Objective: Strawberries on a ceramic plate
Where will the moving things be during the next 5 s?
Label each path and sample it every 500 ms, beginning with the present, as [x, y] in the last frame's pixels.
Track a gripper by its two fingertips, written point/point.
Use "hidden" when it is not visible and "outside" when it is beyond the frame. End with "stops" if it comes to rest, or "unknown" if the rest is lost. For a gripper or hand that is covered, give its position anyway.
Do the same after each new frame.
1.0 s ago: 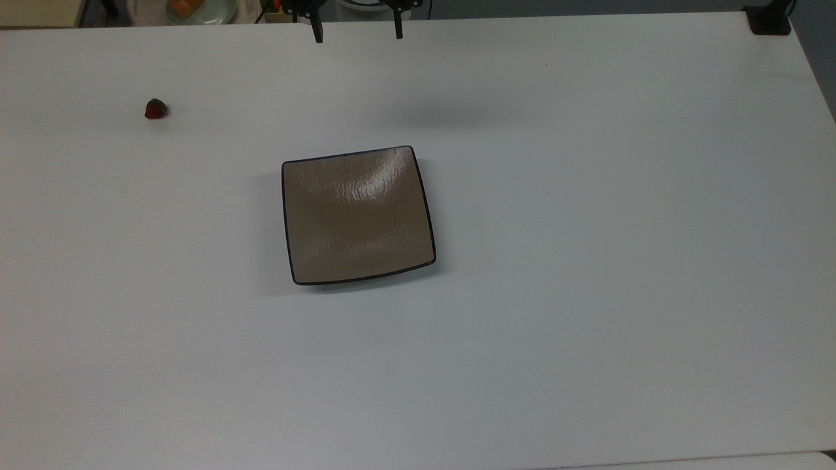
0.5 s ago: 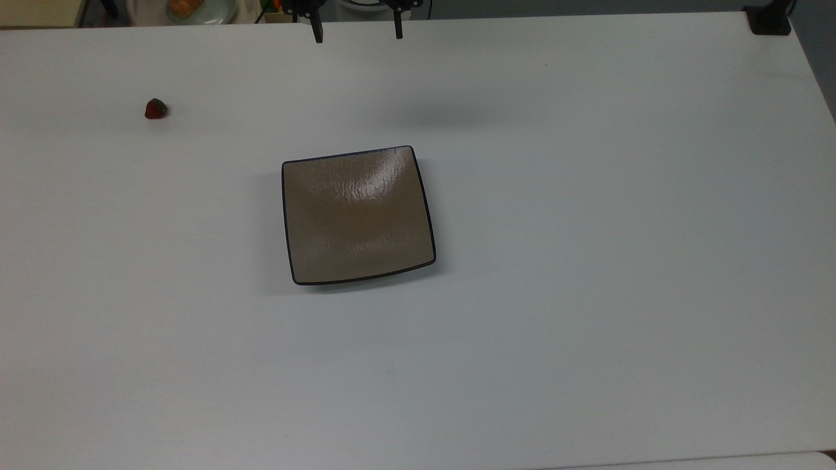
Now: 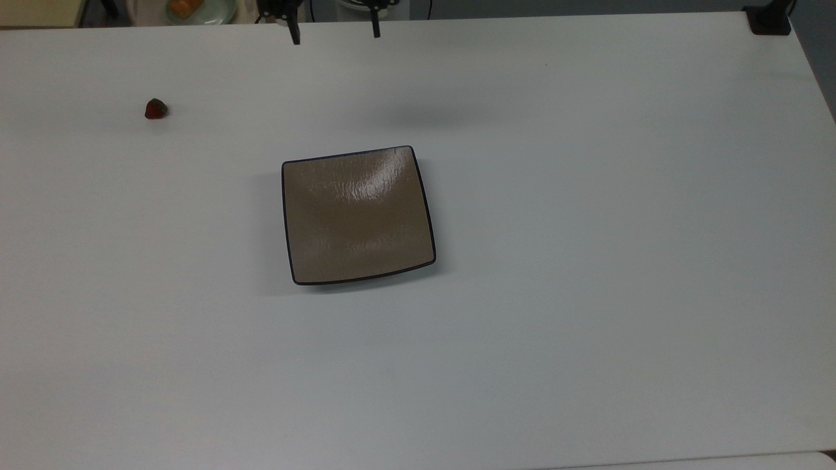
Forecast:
gripper: [302, 39]/[375, 34] [254, 42]/[325, 26] [215, 46]/[281, 21] [202, 58]/[260, 25] [171, 70]/[227, 40] [149, 90]/[203, 64] [135, 98]/[188, 75] [133, 113]/[183, 91] [129, 118]/[174, 97] [145, 116]/[163, 106] [139, 111]/[158, 102]

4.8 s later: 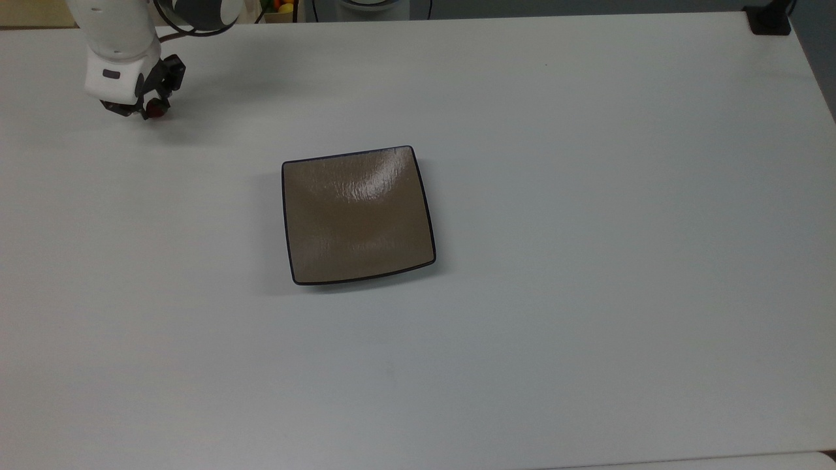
red strawberry: [155, 108] [143, 93] [168, 90] [249, 112] [314, 143] [349, 182] [362, 203] [366, 221] [363, 226] stops
gripper: [143, 115]/[162, 106] [129, 98]/[150, 88] [157, 97]/[182, 89] [233, 119]/[259, 115] [309, 143]/[335, 140] [337, 186]/[362, 182] [351, 215]/[375, 212] [354, 217]/[378, 214] [338, 216]/[392, 207] [323, 171]/[387, 162] [289, 70]/[359, 66]

